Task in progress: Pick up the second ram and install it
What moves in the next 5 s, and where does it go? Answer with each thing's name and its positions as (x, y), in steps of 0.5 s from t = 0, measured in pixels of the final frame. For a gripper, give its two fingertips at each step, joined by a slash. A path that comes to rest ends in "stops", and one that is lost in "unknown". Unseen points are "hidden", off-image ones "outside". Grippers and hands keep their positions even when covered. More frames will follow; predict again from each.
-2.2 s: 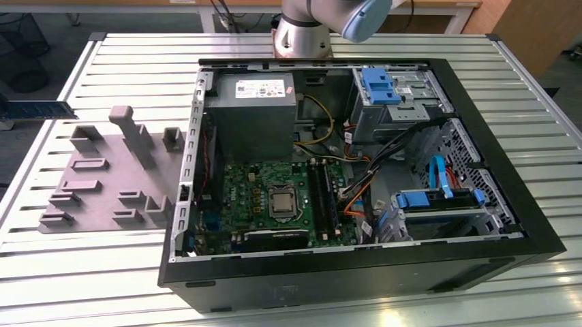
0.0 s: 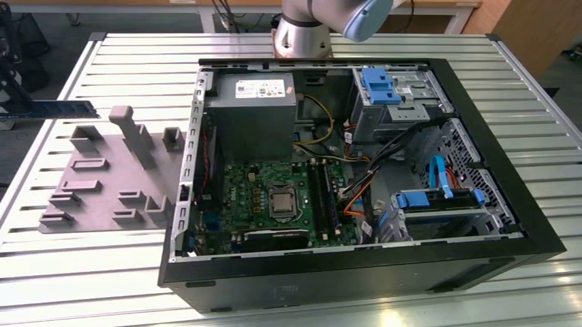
blue RAM stick: (33, 110) (41, 110) (49, 109) (58, 109) (66, 109) (77, 108) (89, 108) (99, 108) (111, 107) (126, 107) (141, 106)
gripper: (27, 125)/(26, 127) (34, 124)/(33, 127) (44, 124)/(43, 127) (49, 124)/(48, 127) (60, 124)/(59, 126) (72, 123)/(71, 125) (83, 122)/(82, 125) (94, 122)/(93, 124) (106, 121)/(105, 124) (119, 121)/(119, 123) (134, 120)/(133, 123)

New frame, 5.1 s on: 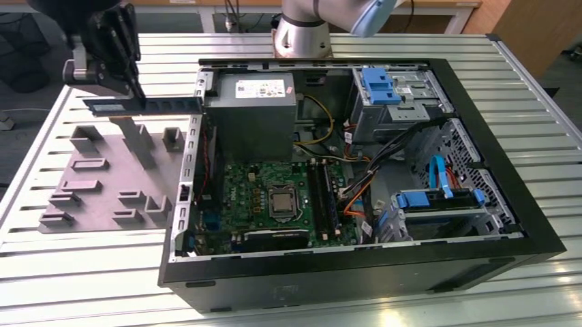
blue RAM stick: (145, 106) (158, 106) (170, 106) (183, 105) (196, 105) (210, 104) (224, 104) (238, 104) (250, 103) (262, 103) (274, 103)
gripper: (137, 120)/(136, 122) (150, 119)/(149, 122) (162, 119)/(161, 121) (174, 118)/(174, 121) (187, 118)/(187, 120) (201, 117)/(201, 119) (216, 116)/(216, 119) (229, 116)/(229, 118) (241, 115)/(241, 117) (253, 114)/(253, 117) (265, 114)/(265, 116)

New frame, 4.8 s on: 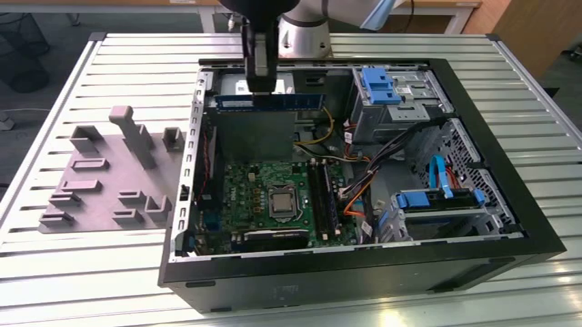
blue RAM stick: (270, 103) (279, 103) (286, 103) (287, 103) (289, 103) stops
gripper: (260, 114)/(260, 116) (273, 113)/(273, 116) (276, 113)/(276, 116) (277, 113)/(277, 115) (282, 113)/(282, 115) stops

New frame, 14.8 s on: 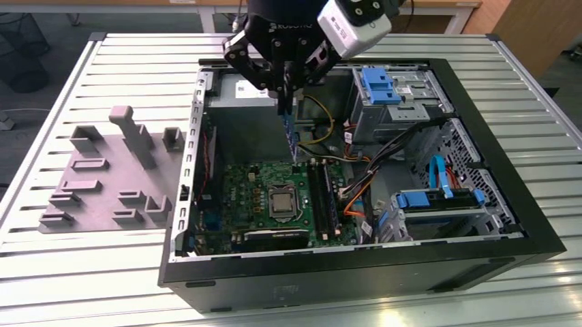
blue RAM stick: (287, 118) (295, 120) (301, 122) (304, 125) (306, 128) (309, 131) (311, 134) (314, 137) stops
gripper: (284, 121)/(281, 122) (295, 122)/(292, 122) (297, 122)/(294, 123) (303, 123)/(300, 124) (305, 127)/(303, 127) (310, 131)/(307, 131) (311, 134)/(308, 134) (314, 138)/(312, 138) stops

